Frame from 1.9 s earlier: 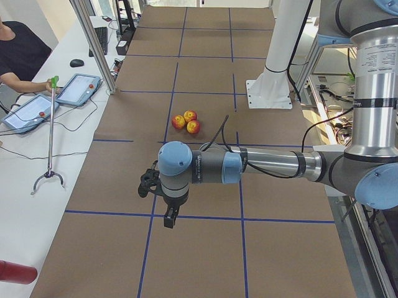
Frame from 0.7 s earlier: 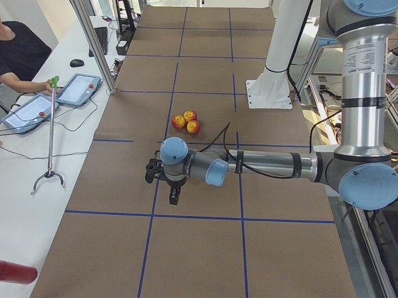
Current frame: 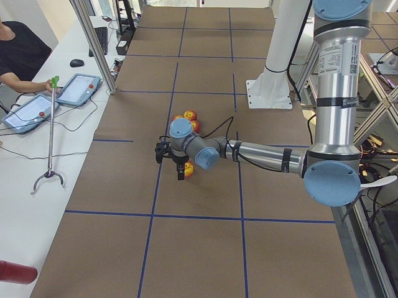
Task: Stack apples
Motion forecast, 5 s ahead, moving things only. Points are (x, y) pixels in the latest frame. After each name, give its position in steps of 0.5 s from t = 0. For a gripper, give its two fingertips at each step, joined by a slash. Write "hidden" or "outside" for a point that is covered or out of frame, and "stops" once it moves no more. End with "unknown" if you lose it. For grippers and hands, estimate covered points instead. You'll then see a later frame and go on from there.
red-yellow apple: (187, 169) (187, 169) (187, 169) (187, 169) (186, 166) (184, 144) (182, 122) (184, 115) (187, 115) stops
robot gripper: (181, 180)/(182, 169) (184, 173)/(184, 162) (186, 174)/(186, 163) (187, 175)/(187, 165) (187, 173)/(188, 163) (185, 151)/(186, 142) (183, 129)/(183, 120) (186, 122)/(186, 113) (188, 122)/(188, 113) stops

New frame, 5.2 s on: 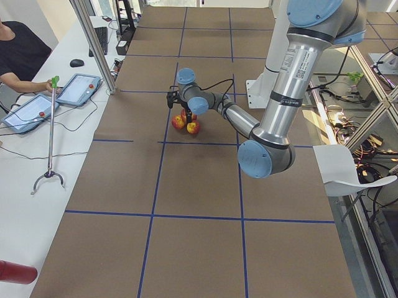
robot gripper: (189, 122)/(189, 112) (176, 143)/(178, 132) (165, 163)/(167, 151) (167, 185)/(170, 172) (170, 207)/(172, 193) (172, 228)/(174, 214) (172, 227)/(175, 213) (173, 228)/(175, 213) (172, 231)/(174, 216) stops

